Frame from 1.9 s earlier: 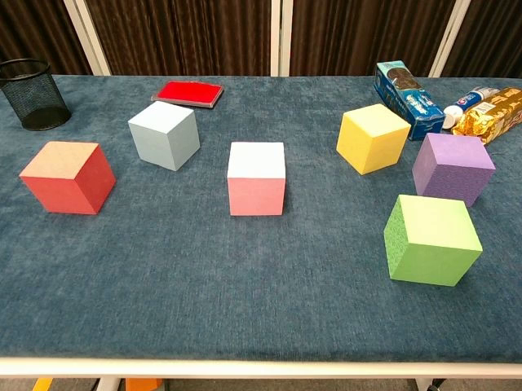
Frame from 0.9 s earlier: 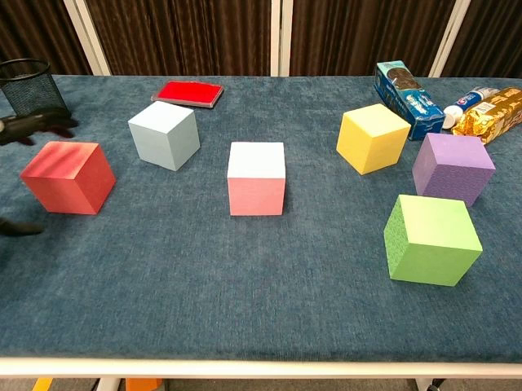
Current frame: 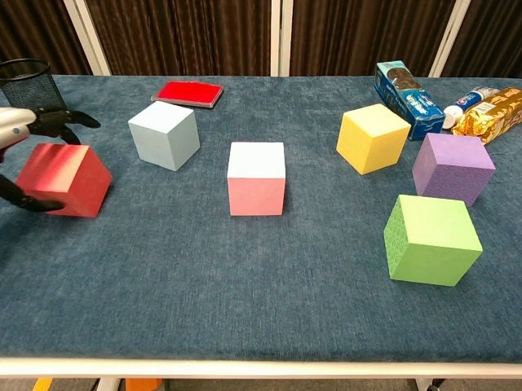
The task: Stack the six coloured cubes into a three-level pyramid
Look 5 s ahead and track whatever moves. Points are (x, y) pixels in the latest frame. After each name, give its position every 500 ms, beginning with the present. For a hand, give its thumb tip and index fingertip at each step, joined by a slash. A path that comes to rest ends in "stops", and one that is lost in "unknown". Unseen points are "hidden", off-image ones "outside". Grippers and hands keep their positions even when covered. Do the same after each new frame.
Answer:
red cube: (64, 180) (120, 171) (167, 168) (187, 167) (188, 168) (199, 173) (203, 178) (204, 180) (206, 176) stops
left robot hand: (64, 206)/(100, 125) (123, 193)/(150, 134) (170, 188)/(200, 136) (193, 184)/(220, 137) (197, 184)/(219, 137) (211, 188)/(230, 139) (214, 194)/(237, 138) (213, 194)/(239, 137) (199, 185)/(229, 122) (121, 143)/(153, 71) (39, 124)/(72, 47)

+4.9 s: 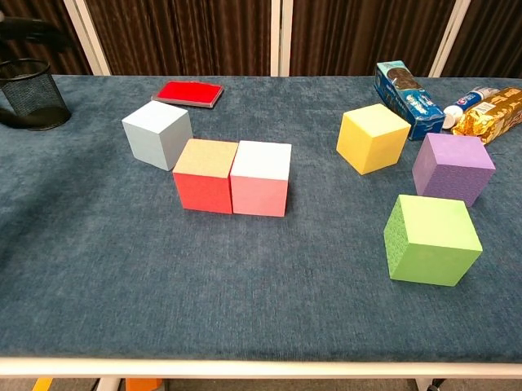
yellow cube: (373, 138) (373, 138) (372, 138) (367, 137) (355, 146) (344, 164) (325, 180) (331, 178) (326, 179) (323, 178) (317, 178)
right robot hand: outside outside (393, 139)/(356, 73) (369, 148)/(328, 90) (356, 156)/(315, 93) (338, 176)/(304, 109) (316, 194)/(289, 123) (321, 193)/(297, 122) (315, 194)/(293, 124) (311, 192)/(289, 121) (304, 192)/(284, 121)

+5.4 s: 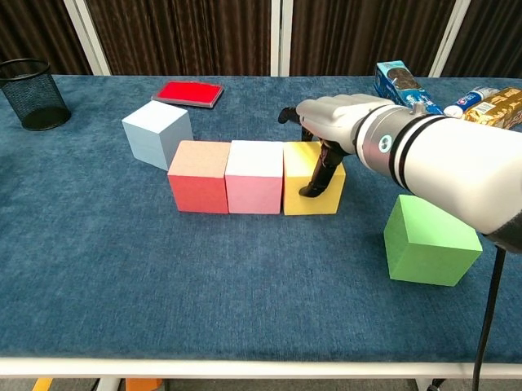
left robot hand: outside outside outside (0, 167)/(21, 96) (107, 196)/(130, 114) (151, 197)/(167, 112) (171, 192)/(185, 106) (183, 186)/(195, 101) (190, 180)/(198, 96) (193, 178)/(200, 96) (195, 179)/(202, 98)
right robot hand: (299, 192)/(281, 121) (294, 192)/(275, 122) (298, 195)/(273, 123) (324, 141)/(300, 57) (437, 21)/(424, 0) (471, 27)/(463, 0) (481, 38)/(478, 0) (483, 44)/(483, 0) (485, 45)/(485, 0) (483, 50)/(483, 0) (483, 55)/(483, 0)

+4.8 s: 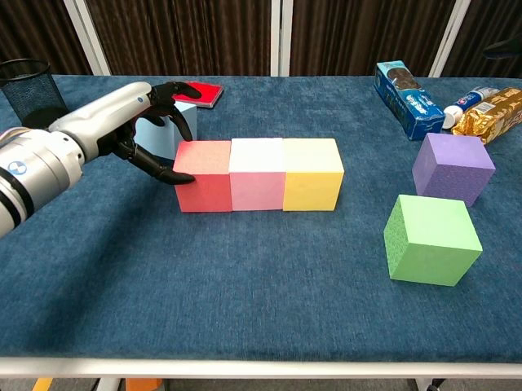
light blue cube: (166, 129) (166, 129) (164, 131) (162, 134) (162, 135) (162, 135) (164, 134) (173, 122) (191, 116) (199, 118) (201, 119)
left robot hand: (195, 178)/(201, 97) (196, 179)/(203, 99) (188, 172)/(197, 88) (171, 147)/(180, 55) (152, 133)/(158, 44) (142, 137)/(146, 56) (154, 150)/(162, 85) (169, 134)/(177, 67) (173, 122)/(181, 57) (161, 140)/(167, 62) (168, 166)/(171, 82)
right robot hand: (483, 54)/(483, 0) (483, 56)/(483, 0) (484, 56)/(484, 0) (488, 55)/(488, 0) (483, 55)/(483, 0) (483, 58)/(483, 0) (488, 62)/(488, 0) (490, 66)/(490, 0) (492, 67)/(492, 0) (494, 59)/(494, 0) (497, 59)/(497, 0)

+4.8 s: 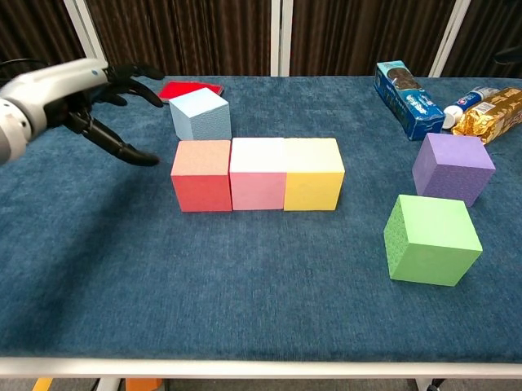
left robot hand: (159, 160)/(165, 77) (180, 174)/(181, 90) (195, 181)/(192, 98) (197, 178)/(193, 97) (197, 176)/(193, 97) (199, 177)/(197, 100) (199, 179)/(197, 101) (133, 156)/(134, 74) (15, 104)/(8, 20) (126, 85)/(111, 12) (173, 104)/(153, 40)
right robot hand: (494, 58)/(494, 0) (501, 61)/(501, 0) (507, 64)/(507, 0) (509, 66)/(509, 0) (508, 69)/(508, 0) (507, 71)/(507, 0) (506, 72)/(506, 0) (496, 66)/(496, 0) (433, 55)/(432, 0) (489, 54)/(489, 0) (501, 67)/(502, 3)

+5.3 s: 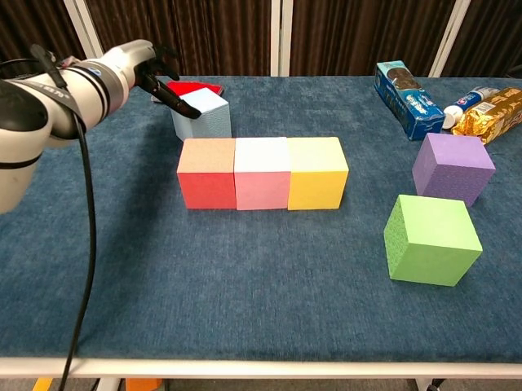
light blue cube: (201, 119) (201, 119) (210, 92) (217, 77) (234, 108) (244, 117) (235, 124) (236, 127) (234, 129) stops
left robot hand: (201, 115)/(179, 56) (207, 130)/(185, 75) (216, 103)/(194, 45) (212, 89)/(218, 18) (226, 125)/(245, 42) (235, 134)/(263, 50) (226, 140)/(260, 59) (227, 144)/(263, 63) (224, 146)/(261, 66) stops

